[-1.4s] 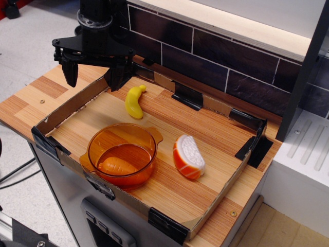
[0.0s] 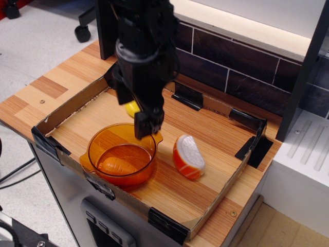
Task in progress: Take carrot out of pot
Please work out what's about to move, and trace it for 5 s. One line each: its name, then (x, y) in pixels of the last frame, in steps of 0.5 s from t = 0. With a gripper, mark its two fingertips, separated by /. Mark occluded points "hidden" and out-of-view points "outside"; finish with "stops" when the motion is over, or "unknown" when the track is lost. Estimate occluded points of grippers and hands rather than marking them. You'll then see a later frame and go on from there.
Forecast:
orange toy carrot: (119, 168) (119, 168) (120, 168) (122, 166) (119, 161) (113, 155) (112, 106) (142, 92) (157, 98) (164, 104) (168, 107)
black robot gripper: (124, 104)/(141, 138) (127, 130)/(132, 162) (129, 148)/(126, 178) (129, 155)/(125, 180) (129, 161)/(124, 177) (125, 155)/(122, 172) (122, 107)/(120, 120) (148, 92)/(152, 105) (162, 98)/(168, 111) (167, 101)/(176, 120) (166, 89)/(179, 116)

